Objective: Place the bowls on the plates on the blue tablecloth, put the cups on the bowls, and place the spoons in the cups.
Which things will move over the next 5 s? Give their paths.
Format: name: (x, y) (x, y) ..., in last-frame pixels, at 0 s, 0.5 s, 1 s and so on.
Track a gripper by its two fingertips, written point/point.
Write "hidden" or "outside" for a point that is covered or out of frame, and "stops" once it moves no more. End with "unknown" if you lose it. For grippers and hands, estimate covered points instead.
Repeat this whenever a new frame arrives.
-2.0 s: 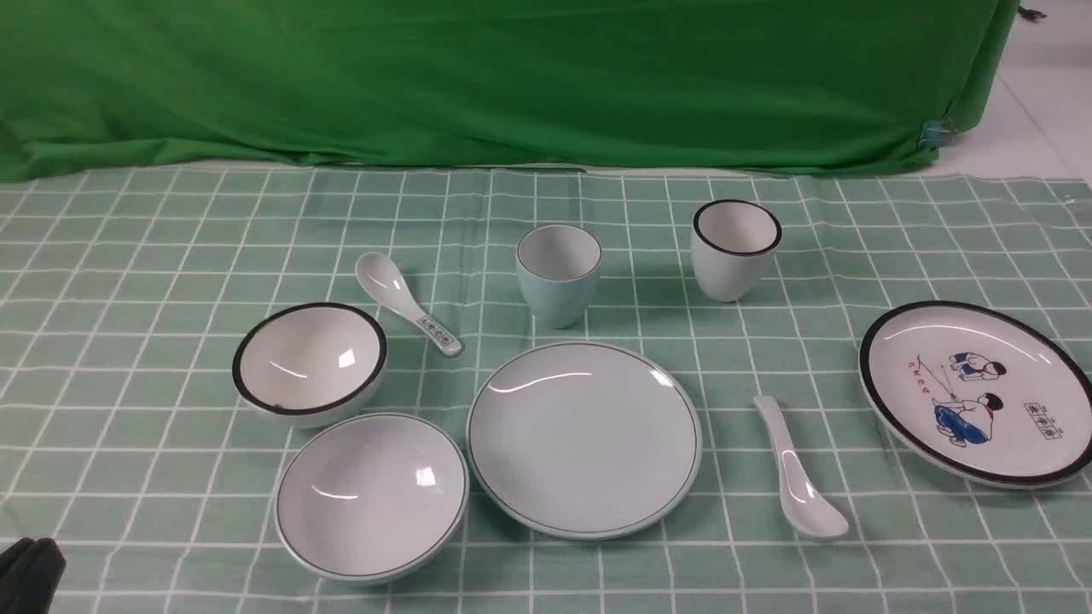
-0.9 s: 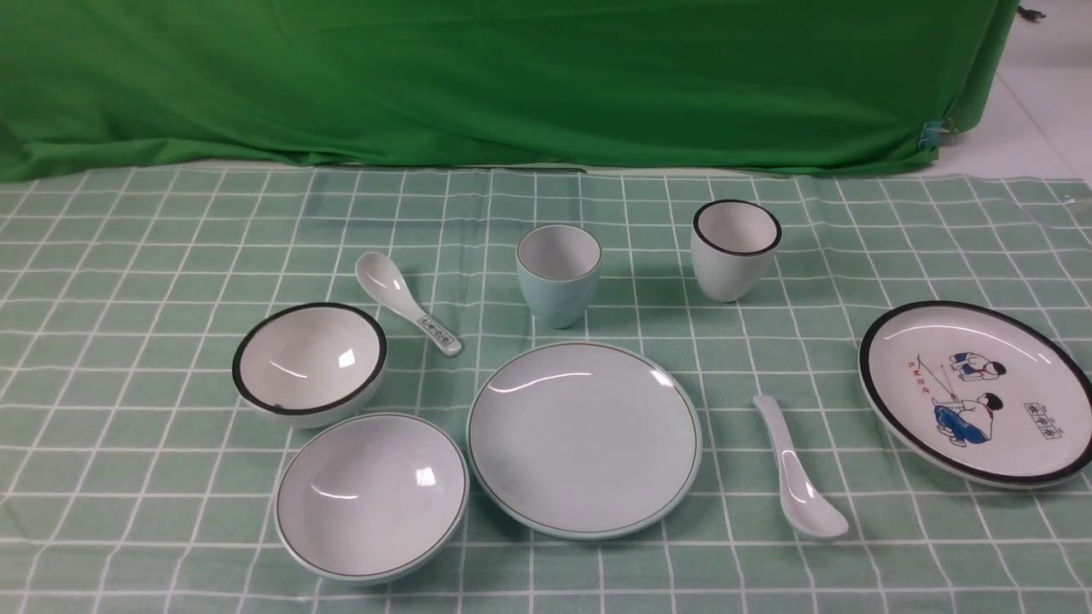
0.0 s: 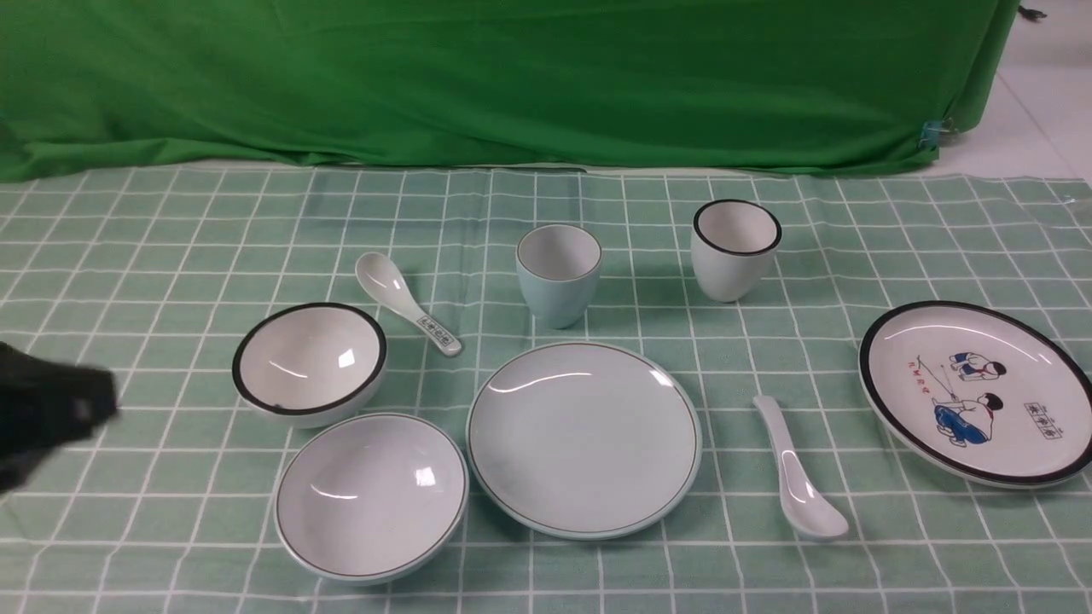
pale blue bowl: (372, 498) (372, 498) (372, 498) (363, 490) (498, 360) (592, 409) stops
pale blue cup: (558, 275) (558, 275) (558, 275) (558, 275) (558, 275) (558, 275) (558, 275) (558, 275) (562, 275) (570, 298) (574, 355)
robot's left gripper: (77, 386)/(81, 386) (263, 478)/(263, 478) (262, 464)/(294, 467) (287, 497)/(298, 498) (416, 356)/(419, 356) (523, 396)/(526, 396) (495, 352)/(538, 360) (499, 209)/(555, 213) (526, 263)/(552, 264) (527, 196)/(530, 196) (536, 341)/(539, 341)
robot's right gripper: outside outside (942, 523)/(946, 521) (930, 510)/(933, 508) stops

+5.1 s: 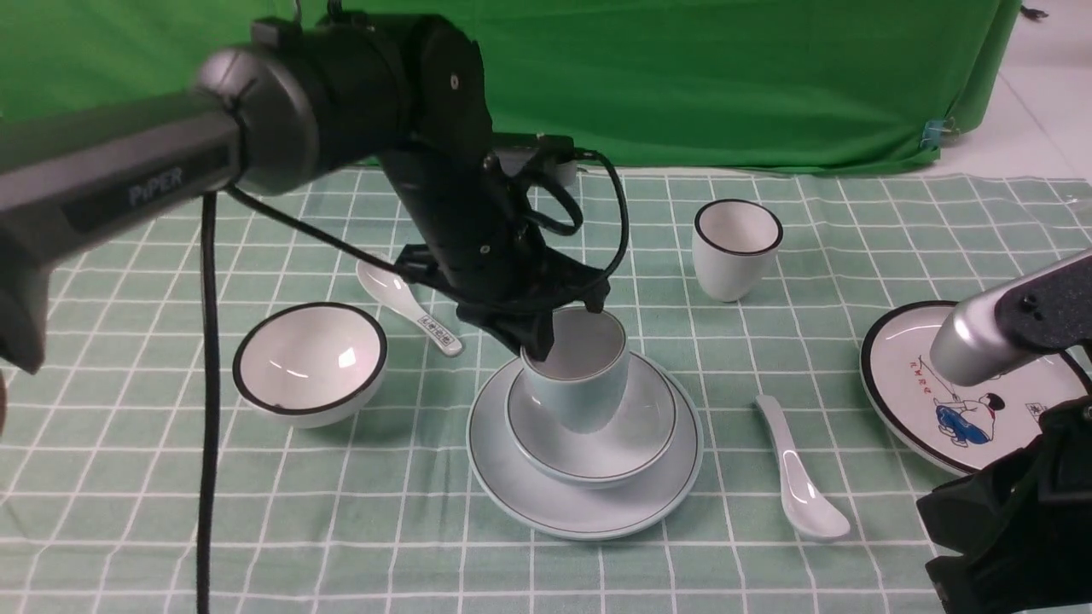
pale blue cup: (575, 367) (576, 377) (580, 384) (587, 390) stops
plain white ceramic spoon: (800, 472) (800, 472) (800, 472) (800, 472) (801, 472) (778, 438) (664, 298) (584, 291) (579, 331) (578, 341) (578, 342)
robot's left gripper: (535, 346)/(539, 347) (540, 363)/(543, 364) (529, 353)/(554, 359) (499, 236)/(507, 238) (308, 376)/(308, 376) (179, 451)/(180, 451) (156, 404)/(157, 404) (150, 400)/(151, 400) (148, 401)/(150, 402) (148, 401)/(150, 401) (157, 373)/(158, 373)
robot's right gripper: (922, 510)/(936, 502) (922, 509)/(935, 501) (924, 501)/(936, 495) (931, 447)/(945, 443) (756, 424)/(815, 407) (752, 423)/(771, 417) (600, 192)/(625, 183) (555, 227)/(579, 216) (547, 280)/(573, 267) (710, 281)/(732, 266) outside

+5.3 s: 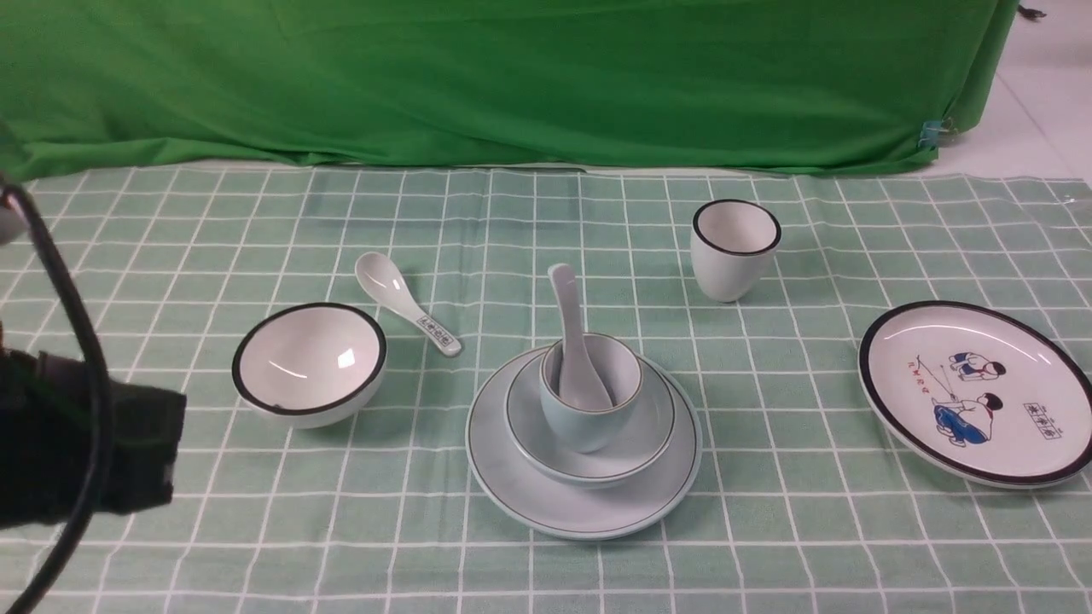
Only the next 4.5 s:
robot's left gripper: (148, 404)/(150, 404) (66, 483)/(68, 483) (72, 457)/(73, 458) outside (31, 554)/(33, 554) stops

